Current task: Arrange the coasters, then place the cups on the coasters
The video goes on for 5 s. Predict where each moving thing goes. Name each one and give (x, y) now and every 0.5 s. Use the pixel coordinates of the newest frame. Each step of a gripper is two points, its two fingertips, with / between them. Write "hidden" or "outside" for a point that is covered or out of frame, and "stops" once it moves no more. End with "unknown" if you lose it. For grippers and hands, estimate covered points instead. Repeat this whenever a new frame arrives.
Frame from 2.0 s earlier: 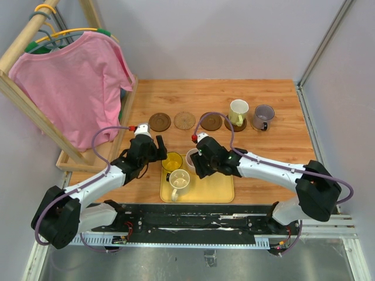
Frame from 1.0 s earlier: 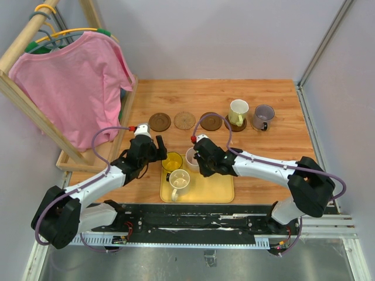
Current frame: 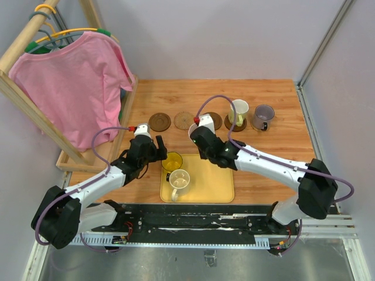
pale pink mug: (198, 135) (207, 119) (209, 113) stops
robot's left gripper: (149, 151)/(166, 149) (150, 151)/(167, 149) (150, 151)/(167, 149) (151, 152)/(168, 150) (151, 152)/(168, 150) (151, 152)/(168, 151) (151, 153)/(168, 151) (151, 153)/(167, 151) (150, 151)/(167, 150) (156, 160)/(173, 160) (163, 168)/(179, 169)
robot's right gripper: (203, 148)/(205, 147) (209, 129)/(211, 129) (211, 120)/(213, 120) (210, 123)/(212, 123) (212, 124)/(214, 124) (211, 125)/(213, 125) (209, 125)/(215, 125) (210, 123)/(218, 123) (213, 126)/(222, 126) (214, 144)/(224, 143) (211, 147)/(221, 146)

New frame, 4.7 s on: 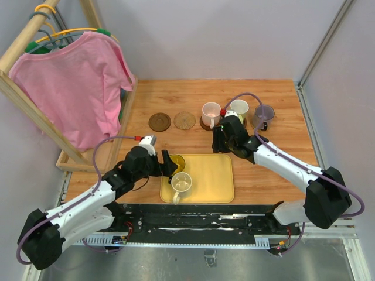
robot's left gripper: (160, 164)/(177, 165) (163, 168)/(180, 169) (165, 172)/(182, 173) (155, 174)/(172, 172) (152, 173)/(170, 170) (154, 174)/(172, 171) (153, 169)/(171, 167) (153, 170)/(170, 169) (156, 176)/(174, 177) (158, 180)/(176, 182) (156, 184)/(171, 185)
robot's right gripper: (213, 146)/(223, 145) (210, 148)/(220, 146) (208, 147)/(219, 146) (204, 140)/(214, 137) (201, 140)/(213, 136) (206, 144)/(219, 140) (207, 146)/(220, 143) stops

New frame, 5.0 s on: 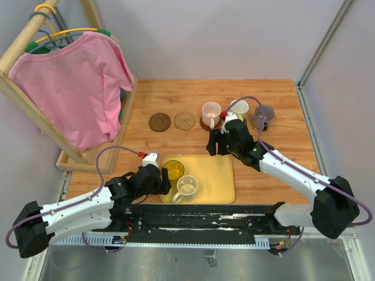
yellow glass mug: (173, 171) (173, 170) (174, 169) (173, 168) (172, 165) (173, 158) (177, 136) (180, 113) (181, 113) stops
robot's left gripper: (156, 183)/(171, 185) (160, 182)/(169, 183) (162, 180)/(170, 182) (163, 180)/(170, 182) (166, 180)/(169, 181) (167, 170)/(170, 171) (172, 151)/(175, 152) (175, 124)/(178, 124) (180, 118)/(182, 119) (180, 121)/(182, 121) (180, 123)/(182, 123)
robot's right gripper: (207, 147)/(220, 144) (208, 150)/(221, 147) (208, 152)/(221, 149) (209, 153)/(221, 151) (209, 155)/(222, 152) (209, 154)/(221, 152) (209, 154)/(222, 152) (217, 153)/(230, 151) (249, 141)/(264, 143) (255, 143)/(270, 146) (253, 145)/(267, 147)

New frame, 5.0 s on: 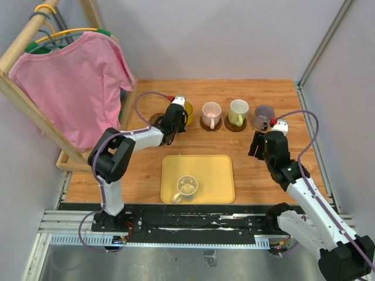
robot's left gripper: (180, 123)/(182, 123) (180, 123)/(182, 124) (180, 123)/(182, 123) (178, 121)/(188, 122) (179, 123)/(190, 123) (178, 126)/(189, 127) (166, 134)/(185, 138) (166, 152)/(183, 160) (173, 179)/(190, 191) stops
robot's right gripper: (252, 145)/(267, 147) (250, 145)/(264, 148) (249, 146)/(263, 148) (248, 146)/(262, 148) (247, 146)/(261, 148) (248, 146)/(262, 149) (248, 147)/(262, 149) (262, 142)/(283, 150) (273, 141)/(294, 152) (270, 142)/(291, 152) (265, 143)/(285, 152)

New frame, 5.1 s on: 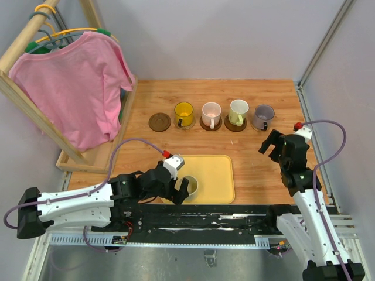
cream mug: (187, 188) (187, 188) (186, 186) (185, 184) (175, 147) (157, 118) stops
robot's left gripper: (173, 181)/(189, 194) (172, 188)/(187, 199) (178, 194)/(182, 196) (178, 192)/(180, 193) (172, 156)/(175, 156) (152, 126)/(155, 126) (157, 121)/(159, 121) stops
robot's right gripper: (264, 143)/(285, 152) (262, 145)/(282, 154) (261, 146)/(280, 155) (259, 147)/(278, 156) (259, 148)/(278, 156) (259, 148)/(279, 156) (259, 149)/(279, 156) (258, 150)/(278, 157) stops

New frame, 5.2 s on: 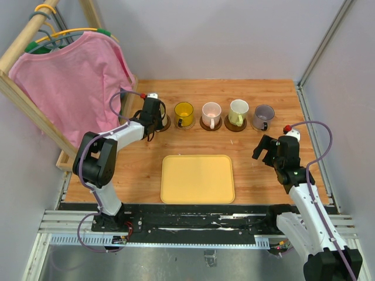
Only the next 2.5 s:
robot's left gripper: (156, 124)/(160, 123) (153, 127)/(160, 126) (150, 127)/(158, 126) (148, 125)/(159, 123) (136, 123)/(156, 119) (125, 138)/(144, 130)
robot's right gripper: (256, 150)/(275, 157) (255, 150)/(275, 157) (255, 150)/(274, 157) (255, 150)/(274, 157) (271, 145)/(292, 155) (290, 148)/(310, 163)

